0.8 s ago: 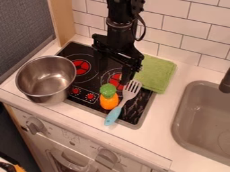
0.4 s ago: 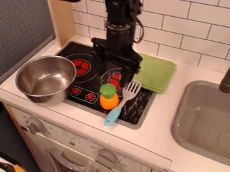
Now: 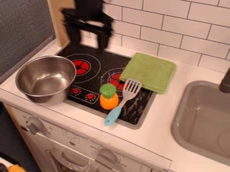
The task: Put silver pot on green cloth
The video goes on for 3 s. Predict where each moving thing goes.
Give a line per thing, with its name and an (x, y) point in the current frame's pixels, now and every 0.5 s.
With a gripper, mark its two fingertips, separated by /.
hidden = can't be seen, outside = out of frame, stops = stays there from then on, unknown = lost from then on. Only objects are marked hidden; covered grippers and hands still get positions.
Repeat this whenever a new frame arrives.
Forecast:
silver pot: (46, 80) (46, 80) (46, 80) (42, 78) (45, 72) (124, 48) (155, 47)
black robot gripper: (76, 45)/(101, 51) (50, 76)/(75, 83) (52, 94)/(74, 102) (55, 90)/(67, 96) (65, 81)/(70, 86) (141, 65)/(145, 69) (169, 66)/(173, 69)

